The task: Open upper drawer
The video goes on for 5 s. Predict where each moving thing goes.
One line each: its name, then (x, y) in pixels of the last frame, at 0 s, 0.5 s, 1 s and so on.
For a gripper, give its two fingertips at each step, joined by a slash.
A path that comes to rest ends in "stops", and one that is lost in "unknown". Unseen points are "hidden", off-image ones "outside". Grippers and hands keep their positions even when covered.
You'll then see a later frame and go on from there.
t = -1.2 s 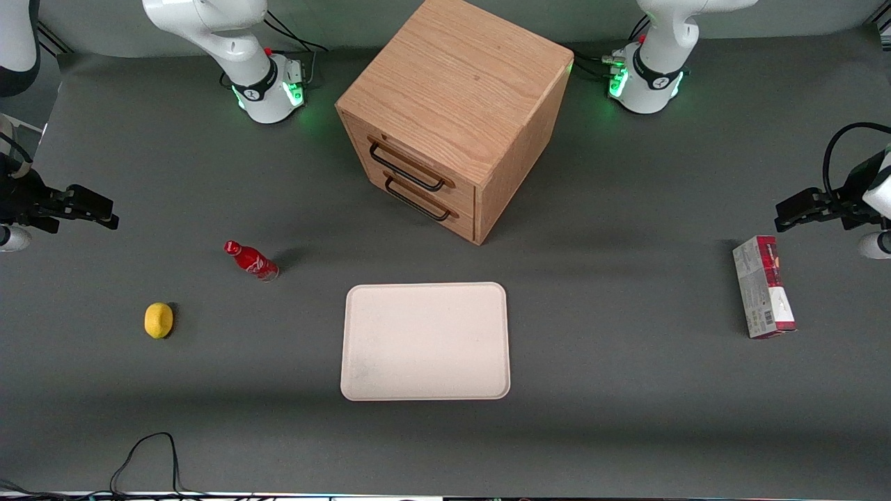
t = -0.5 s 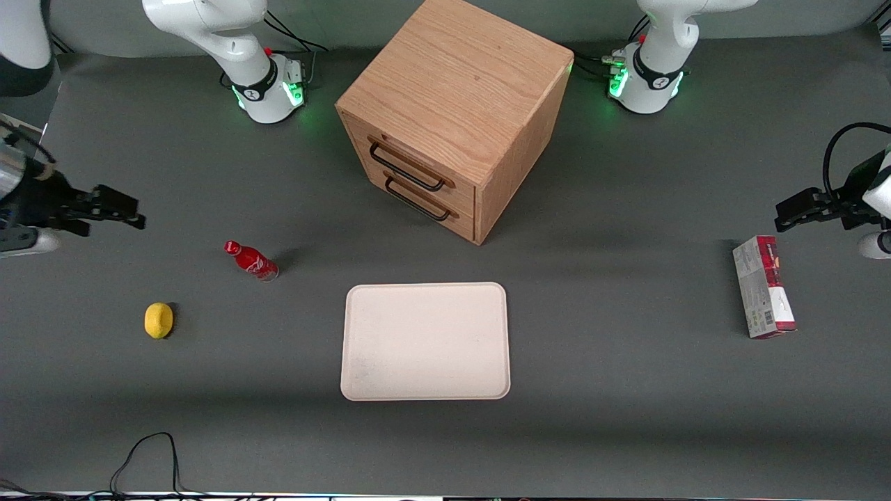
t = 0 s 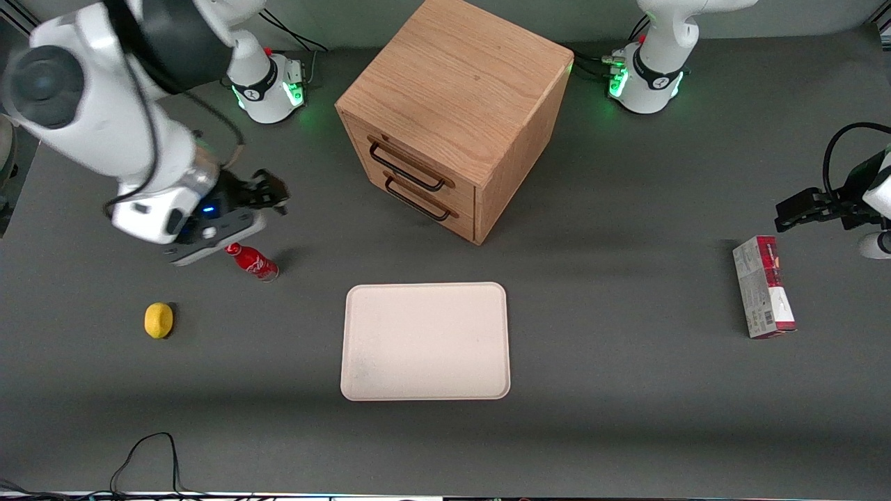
wooden upper drawer with black handle: (441, 118) (441, 118) (441, 118) (441, 118) (441, 118) (441, 118) (441, 118) (441, 118) (441, 118) (436, 126) (427, 139)
gripper: (232, 234)/(281, 212) (339, 194)/(379, 162) (355, 194)/(389, 158) (362, 185)/(392, 147) (374, 199)/(402, 163) (380, 201)/(408, 166) (379, 202)/(406, 167) (377, 206)/(404, 173) (379, 209)/(406, 176) (378, 214)/(405, 182) (358, 232)/(386, 200)

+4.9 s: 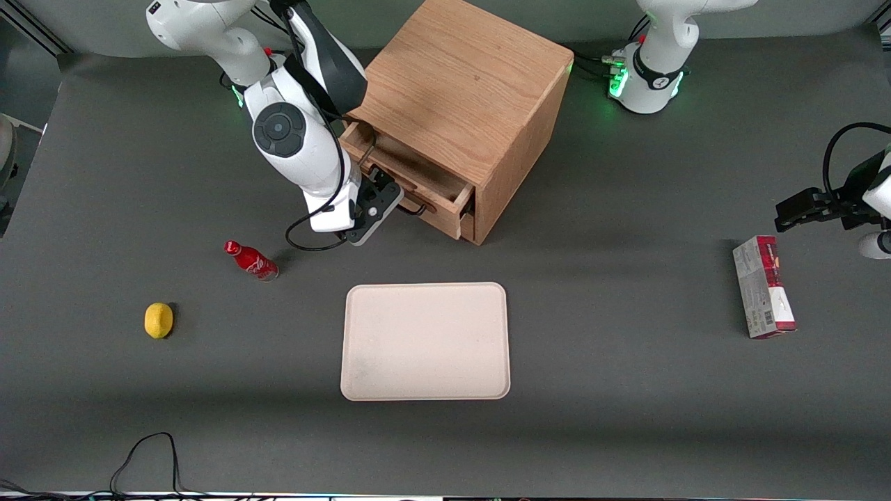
wooden upper drawer with black handle: (429, 136) (420, 149) (412, 162) (402, 176) (392, 190) (381, 206) stops
gripper: (359, 231)/(387, 198) (351, 242)/(381, 210) (341, 262)/(371, 229) (324, 278)/(353, 243) (313, 291)/(343, 256) (295, 313)/(326, 278) (293, 314)/(324, 279) (281, 309)/(314, 271) (206, 300)/(255, 269) (118, 283)/(175, 265) (71, 266)/(127, 257)

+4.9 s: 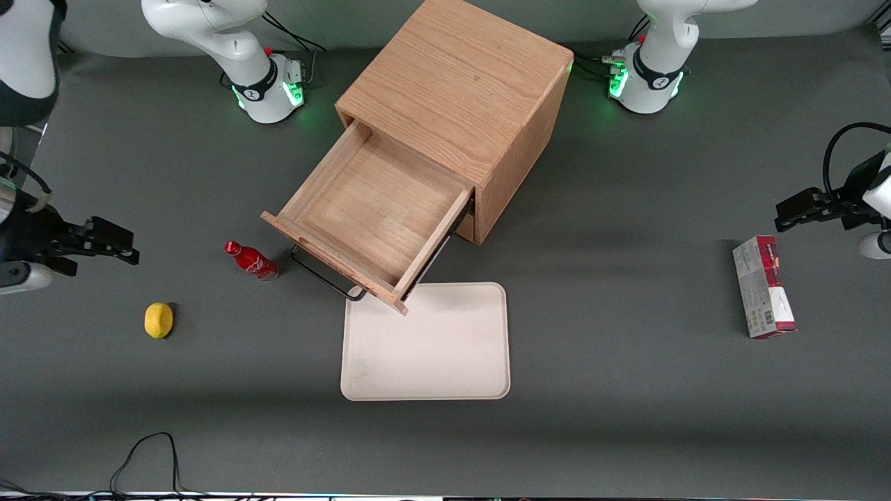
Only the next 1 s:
gripper: (78, 270)/(135, 260) (57, 246)/(110, 240) (55, 240)/(110, 235)

